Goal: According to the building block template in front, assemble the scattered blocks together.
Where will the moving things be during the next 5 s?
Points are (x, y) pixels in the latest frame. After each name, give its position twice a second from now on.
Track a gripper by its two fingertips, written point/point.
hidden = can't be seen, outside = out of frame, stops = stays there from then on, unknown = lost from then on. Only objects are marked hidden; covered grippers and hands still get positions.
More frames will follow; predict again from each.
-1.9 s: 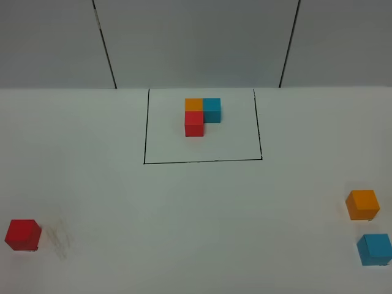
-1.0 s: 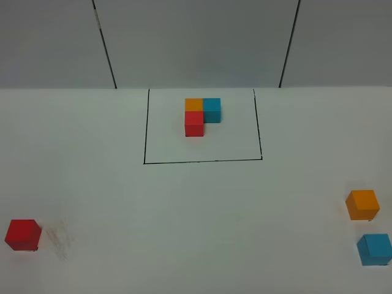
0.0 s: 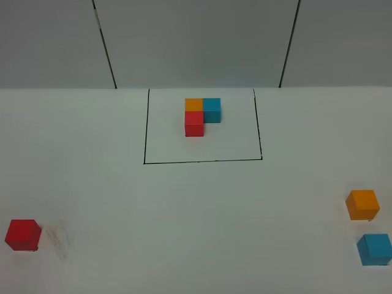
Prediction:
red cube: (23, 235) (23, 235) (23, 235) (23, 235) (23, 235) (23, 235) (23, 235) (24, 235) (25, 234) (28, 229) (29, 223)
left gripper: outside outside outside outside outside outside (12, 234)/(0, 230) (18, 236)/(1, 232) (28, 238)/(5, 234) (34, 235)/(12, 229) (37, 230)/(13, 224)

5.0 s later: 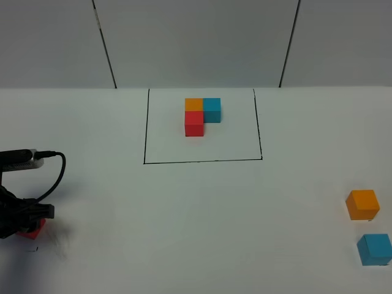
red cube: (29, 224) (28, 223) (28, 222) (28, 221) (27, 221) (25, 219) (30, 212) (78, 195) (126, 178) (158, 204) (211, 209)
left gripper: (37, 230)/(13, 224) (39, 230)/(13, 225) (41, 231)/(13, 226) (42, 229)/(13, 225) (40, 228)/(12, 225) (38, 227)/(11, 224) (43, 219)/(15, 218) (87, 197)/(56, 206) (131, 176)/(98, 195) (167, 206)/(134, 216) (221, 212)/(190, 218)

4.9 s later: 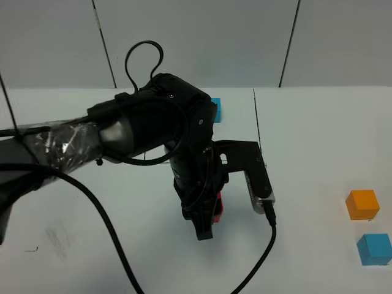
red cube: (209, 206) (221, 222) (214, 240) (212, 242) (217, 238) (215, 247) (212, 249) stops
left gripper: (219, 209)/(188, 216) (231, 225)/(201, 231) (224, 243)/(194, 249) (221, 247)/(190, 252) (225, 244)/(193, 247) (224, 252)/(192, 256) (222, 255)/(192, 260) (223, 255)/(192, 259) (221, 238)/(191, 246) (212, 209)/(181, 223) (99, 144)/(77, 166)

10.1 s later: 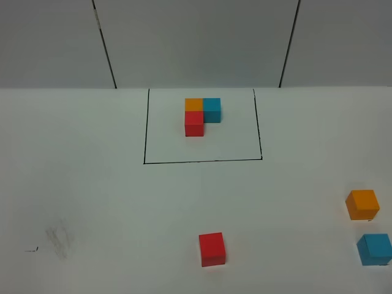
right gripper: outside outside outside outside (365, 188)/(391, 186) (353, 190)/(391, 189) (351, 192)/(391, 191) (349, 194)/(391, 193) (346, 200)/(389, 199) (342, 209)/(384, 207) (341, 213)/(380, 210)

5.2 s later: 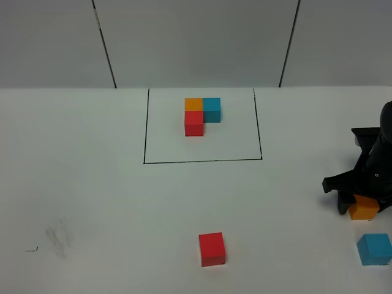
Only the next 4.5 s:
orange cube: (363, 205) (362, 205) (366, 204) (374, 201) (366, 177) (346, 165) (338, 164) (303, 153) (267, 172) (255, 170)
right gripper: (342, 213)/(379, 211) (347, 213)/(377, 209) (353, 212)/(382, 207) (360, 210)/(389, 204) (351, 186)/(384, 181) (330, 174)/(367, 168) (323, 175)/(361, 166) (288, 163)/(323, 157) (253, 181)/(285, 178) (241, 180)/(270, 173)

